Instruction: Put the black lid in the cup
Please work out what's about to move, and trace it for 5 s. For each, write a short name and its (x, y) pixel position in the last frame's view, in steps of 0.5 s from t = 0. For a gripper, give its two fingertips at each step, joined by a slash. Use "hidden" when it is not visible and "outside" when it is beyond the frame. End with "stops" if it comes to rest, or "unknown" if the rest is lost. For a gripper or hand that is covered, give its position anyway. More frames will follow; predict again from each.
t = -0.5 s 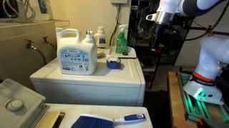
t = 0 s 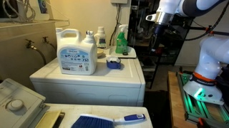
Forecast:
gripper: (148, 50)/(151, 55) (148, 50)/(151, 55) (148, 50)/(151, 55) (145, 50)/(145, 54) (134, 50)/(128, 54) (134, 49)/(127, 52) (136, 51)/(127, 53) (134, 53)/(125, 54) (133, 51)/(123, 52) (131, 53)/(122, 52) (129, 53)/(120, 53)

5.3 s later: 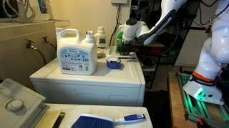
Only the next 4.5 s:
black lid: (125, 54) (124, 53) (122, 51) (121, 49) (119, 50) (115, 52) (112, 55) (112, 58) (113, 61) (113, 63)
gripper: (128, 53)/(120, 53) (126, 53)/(121, 53) (125, 49)/(120, 49) (122, 48)/(117, 47) (120, 50)/(115, 50) (116, 51)/(112, 52) (112, 52)/(108, 54) (112, 56)/(108, 59) (113, 58)/(109, 61) (116, 56)/(108, 59)

